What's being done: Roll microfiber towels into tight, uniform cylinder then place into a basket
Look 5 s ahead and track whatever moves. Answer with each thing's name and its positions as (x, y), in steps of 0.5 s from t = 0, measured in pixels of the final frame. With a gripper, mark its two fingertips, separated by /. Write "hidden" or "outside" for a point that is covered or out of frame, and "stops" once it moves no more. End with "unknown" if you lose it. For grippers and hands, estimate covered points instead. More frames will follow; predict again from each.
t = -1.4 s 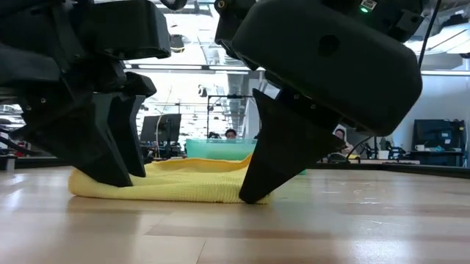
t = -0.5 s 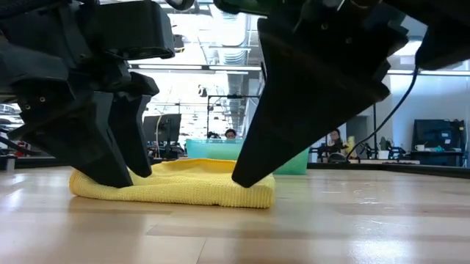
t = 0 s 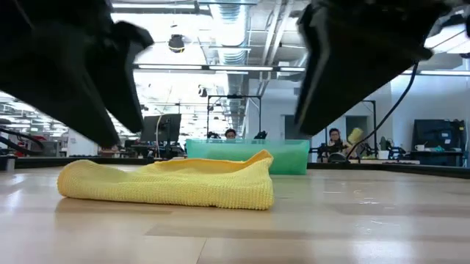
robot's left gripper: (140, 133)/(116, 146) (79, 71)/(45, 82) (58, 104)/(33, 121) (70, 82)/(40, 75) (71, 59)/(20, 38) (74, 109)/(12, 104) (105, 116)/(64, 114) (106, 116)/(66, 114) (110, 116)/(72, 114) (108, 117)/(64, 108) (132, 138)/(96, 132)
robot's right gripper: (301, 138)/(295, 127) (333, 65)/(330, 55) (361, 56)/(359, 49) (355, 73)/(354, 76) (283, 33)/(281, 42) (248, 47)/(247, 59) (248, 105)/(244, 107) (229, 170)/(232, 155) (237, 198)/(239, 178) (245, 209)/(247, 189) (247, 209)/(248, 191)

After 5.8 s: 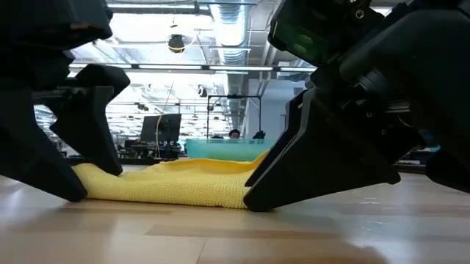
yellow microfiber towel: (170, 183) (169, 184) (171, 184) (166, 177) (147, 159) (135, 148) (150, 156) (175, 163) (191, 166) (112, 165) (92, 183)
robot's left gripper: (121, 172)/(89, 193) (118, 191)/(92, 209) (102, 209)/(100, 210) (89, 201)/(88, 201) (35, 179)/(33, 179) (11, 132)/(9, 132) (50, 144)/(49, 144) (101, 167)/(101, 168) (106, 169)/(105, 169) outside outside
robot's right gripper: (249, 211)/(250, 192) (249, 210)/(250, 192) (251, 214)/(250, 201) (244, 209)/(244, 206) (216, 149)/(217, 151) (221, 106)/(223, 112) (205, 124)/(207, 127) (211, 143)/(213, 144) (234, 155)/(235, 156) (231, 141)/(233, 143) (199, 198)/(201, 199)

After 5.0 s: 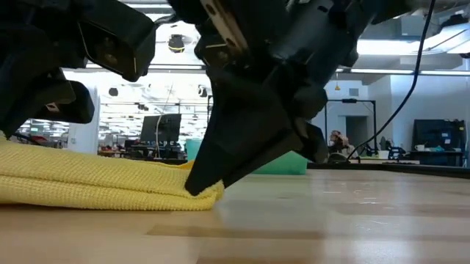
yellow microfiber towel: (92, 183) (90, 180) (84, 175) (85, 175) (90, 178) (99, 182) (98, 181) (98, 179) (103, 178) stops
robot's left gripper: outside outside outside outside (55, 162)/(10, 175) (37, 193)/outside (33, 196)/outside (31, 197)/outside (37, 196)/outside stops
robot's right gripper: (199, 198)/(201, 199) (195, 197)/(198, 198) (195, 197)/(198, 199) (195, 198)/(198, 199) (194, 198)/(198, 200) (186, 195)/(194, 199) (176, 188)/(191, 196) (172, 182)/(192, 192) (161, 65)/(179, 102) (131, 113)/(149, 129) (145, 132)/(159, 141)

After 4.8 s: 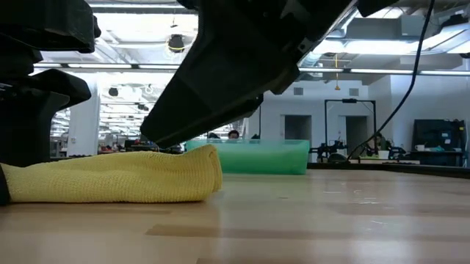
yellow microfiber towel: (103, 178) (103, 179) (103, 179) (103, 178) (100, 177) (90, 172) (91, 173) (94, 177) (97, 180) (71, 185) (71, 182)
robot's left gripper: (35, 196)/outside (35, 196)/outside (35, 196)/outside (35, 196)/outside (38, 195)/outside (43, 144)/(1, 155) (31, 115)/outside (59, 185)/(24, 202) (44, 201)/(32, 208) outside outside
robot's right gripper: (143, 131)/(157, 140) (146, 134)/(161, 144) (152, 194)/(165, 192) (154, 167)/(166, 168) (165, 183)/(178, 183) (162, 184)/(176, 185) (162, 185)/(176, 186) (162, 185)/(176, 187) (140, 169)/(158, 174) (98, 95)/(117, 105) (99, 93)/(101, 87)

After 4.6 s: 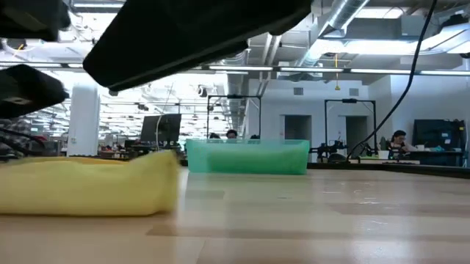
yellow microfiber towel: (66, 186) (73, 181) (79, 177) (81, 176) (84, 175) (84, 175) (79, 178) (79, 181) (76, 181) (79, 179) (87, 178)
robot's left gripper: outside outside outside outside (5, 159)/outside (5, 161)/outside outside outside outside outside (2, 165)/outside
robot's right gripper: (91, 78)/(109, 87) (96, 95)/(97, 90) (153, 151)/(141, 134) (175, 185)/(163, 165) (166, 231)/(162, 203) (161, 209)/(162, 208) (157, 210)/(159, 209) (152, 212)/(155, 212) (136, 206)/(140, 207) (127, 199)/(130, 200) (125, 199)/(128, 200)

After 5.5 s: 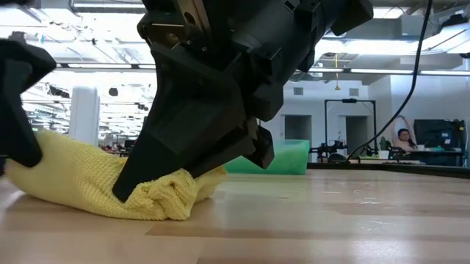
yellow microfiber towel: (114, 181) (117, 181) (111, 182) (103, 183) (95, 184) (95, 184) (95, 186) (95, 186) (97, 181) (101, 182) (109, 180)
robot's left gripper: (39, 161)/outside (42, 166)/(3, 181) (56, 109)/(20, 118) (37, 171)/outside (27, 156)/outside (10, 111)/outside (45, 166)/(13, 178) (16, 199)/outside (11, 202)/outside (17, 202)/outside (41, 200)/(20, 206)
robot's right gripper: (121, 201)/(127, 204) (121, 201)/(128, 203) (123, 201)/(128, 203) (123, 201)/(128, 203) (123, 201)/(128, 203) (122, 200)/(129, 203) (122, 201)/(128, 203) (115, 194)/(128, 199) (115, 163)/(144, 186) (154, 39)/(163, 62) (123, 155)/(127, 144)

